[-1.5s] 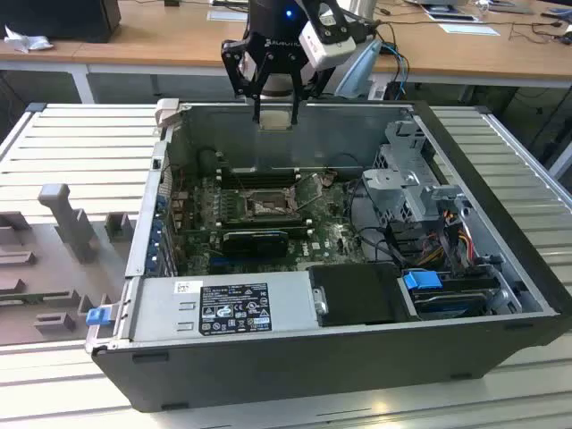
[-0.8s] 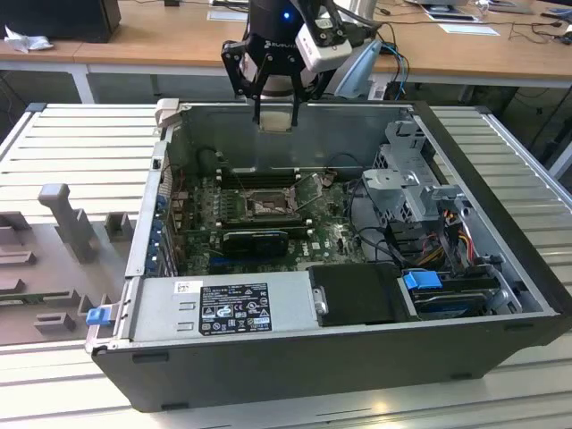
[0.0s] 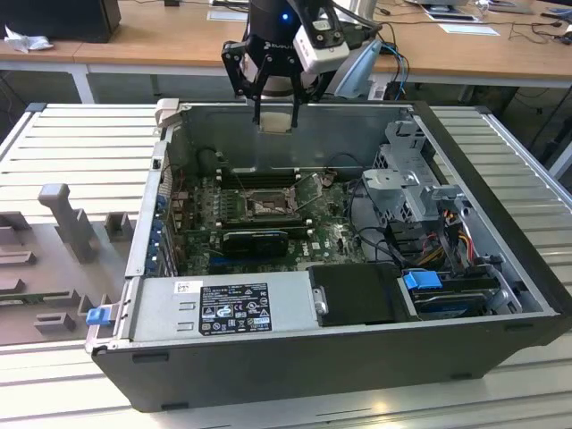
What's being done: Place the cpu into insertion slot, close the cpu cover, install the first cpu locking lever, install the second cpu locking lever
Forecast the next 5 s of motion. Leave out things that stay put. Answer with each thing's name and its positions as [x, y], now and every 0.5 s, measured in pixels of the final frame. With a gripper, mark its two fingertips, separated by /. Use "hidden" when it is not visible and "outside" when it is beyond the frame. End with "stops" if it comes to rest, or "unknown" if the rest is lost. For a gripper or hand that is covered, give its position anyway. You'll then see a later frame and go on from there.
gripper: [291, 125]/[260, 122] [291, 125]/[260, 122] [291, 126]/[260, 123] [292, 127]/[261, 123] [292, 128]/[262, 123] [293, 129]/[263, 122] [293, 130]/[264, 123] [294, 133]/[266, 123] [294, 134]/[268, 123] [294, 137]/[271, 124] [294, 139]/[273, 124]

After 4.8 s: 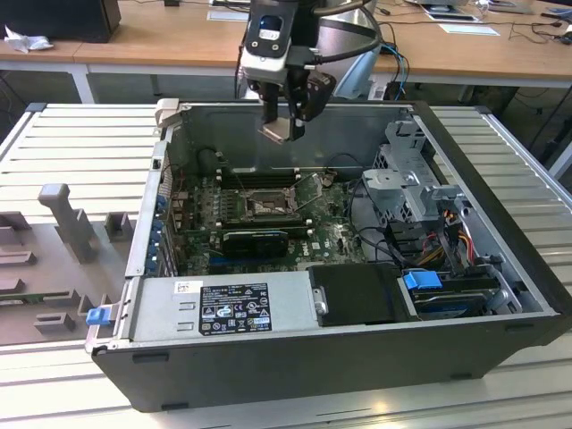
silver cpu chip: [279, 131] [280, 132] [281, 134] [282, 136] [283, 138] [284, 140] [285, 142] [286, 144] [285, 147] [285, 152] [284, 159]
gripper: [294, 138]/[272, 124] [294, 140]/[274, 125] [293, 143]/[277, 127] [293, 146]/[280, 129] [291, 149]/[282, 131] [290, 151]/[284, 132] [288, 153]/[287, 134] [287, 155]/[288, 136] [286, 157]/[289, 138] [285, 161]/[288, 143] [284, 168]/[287, 149]

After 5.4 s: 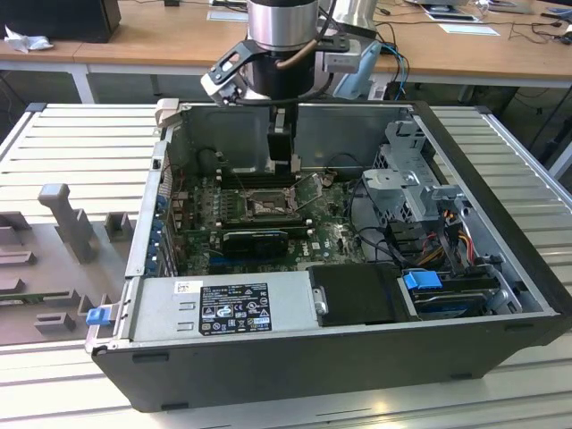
silver cpu chip: [282, 164] [282, 169] [282, 171] [282, 173] [282, 174] [282, 176] [281, 177] [281, 180] [280, 183] [279, 185] [278, 188]
gripper: [283, 173]/[287, 154] [283, 179]/[285, 160] [283, 182]/[284, 163] [283, 183]/[283, 164] [283, 184]/[283, 165] [283, 187]/[283, 168] [283, 188]/[282, 169] [283, 189]/[282, 170] [282, 190]/[281, 172] [281, 193]/[279, 174] [280, 198]/[277, 180]

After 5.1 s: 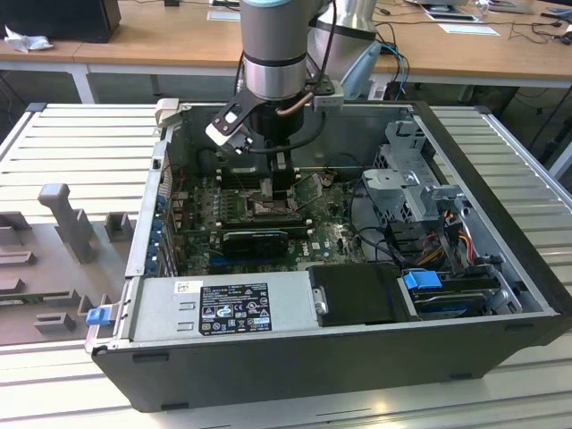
silver cpu chip: [278, 189] [277, 190] [276, 192] [275, 194] [275, 194] [274, 194] [273, 196] [272, 197] stops
gripper: [279, 199]/[277, 181] [278, 202]/[274, 184] [276, 204]/[273, 186] [276, 205]/[272, 187] [275, 204]/[272, 187] [275, 204]/[272, 186] [274, 205]/[271, 187] [272, 208]/[270, 190] stops

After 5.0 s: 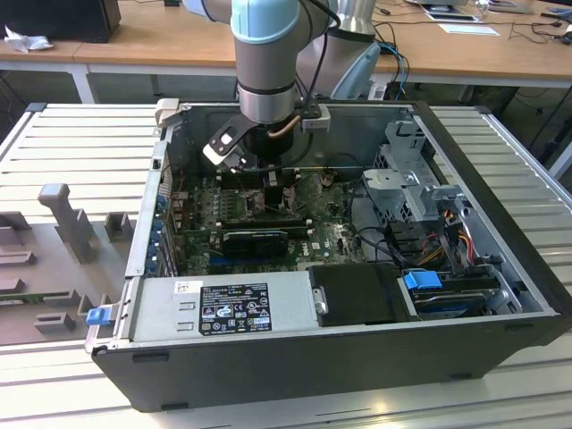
gripper: [271, 212]/[269, 195] [271, 213]/[269, 196] [271, 213]/[269, 196] [272, 211]/[269, 191] [271, 204]/[270, 193] [271, 197]/[271, 197] [271, 196]/[271, 196] [271, 195]/[271, 194] stops

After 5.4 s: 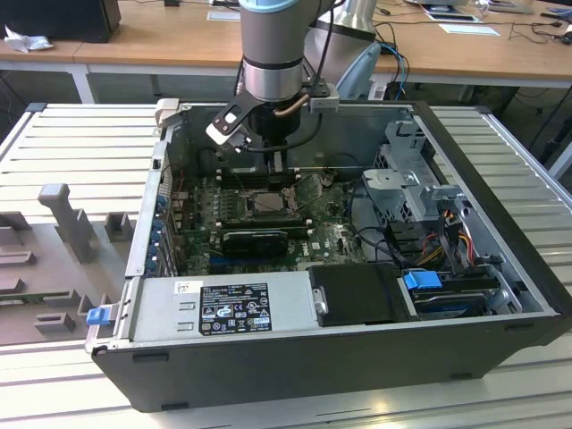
gripper: [275, 191]/[275, 190] [276, 181]/[276, 181] [277, 164]/[277, 164] [287, 164]/[287, 164] [304, 166]/[304, 166] [320, 169]/[320, 168] [327, 170]/[327, 169] [332, 175]/[332, 175] [333, 181]/[333, 181] [327, 184]/[327, 184] [314, 183]/[314, 183]

